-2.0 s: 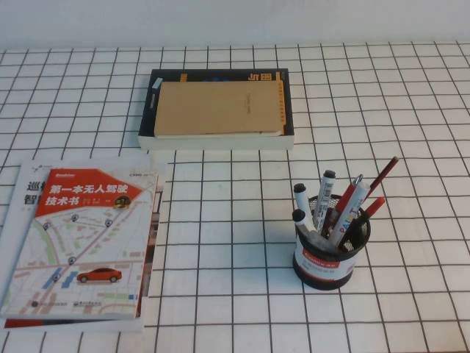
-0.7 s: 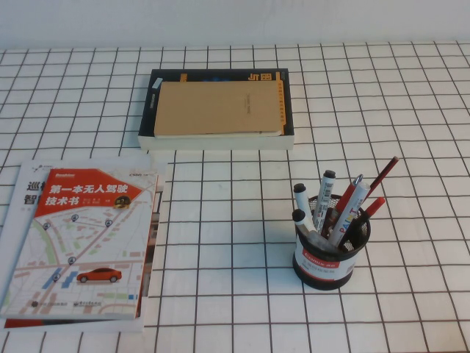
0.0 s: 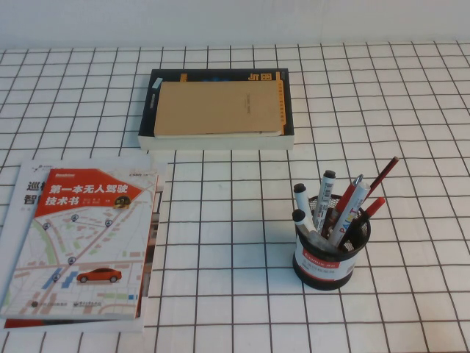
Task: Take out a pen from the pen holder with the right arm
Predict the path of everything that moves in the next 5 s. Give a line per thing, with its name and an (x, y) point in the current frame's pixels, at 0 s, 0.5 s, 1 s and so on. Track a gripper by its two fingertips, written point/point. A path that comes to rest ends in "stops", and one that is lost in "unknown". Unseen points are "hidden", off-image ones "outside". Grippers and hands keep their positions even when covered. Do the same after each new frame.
black robot gripper: outside outside outside outside (430, 189)/(453, 190) (390, 174)/(429, 177) (393, 164)/(430, 171) (380, 153)/(417, 160) (369, 150)/(399, 157) (375, 149)/(388, 152) (388, 132)/(398, 134)

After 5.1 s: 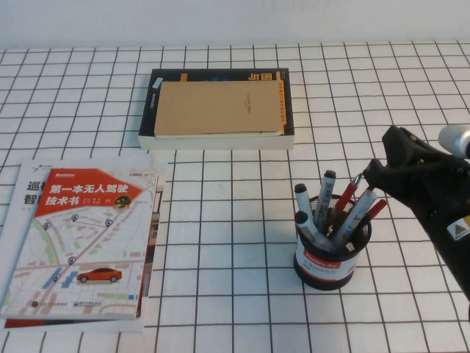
red pencil with eraser: (358, 206) (372, 174) (333, 158) (240, 196) (229, 206) (236, 219) (241, 235) (236, 241) stops
black robot gripper: (391, 128)/(401, 130) (410, 68)/(422, 68) (342, 50)/(356, 46) (207, 123)/(222, 119) (209, 147)/(222, 145) (221, 166)/(233, 164) (227, 187)/(241, 185) (223, 180)/(243, 179) (237, 105)/(257, 99) (302, 110)/(324, 105) (436, 238)/(461, 236)

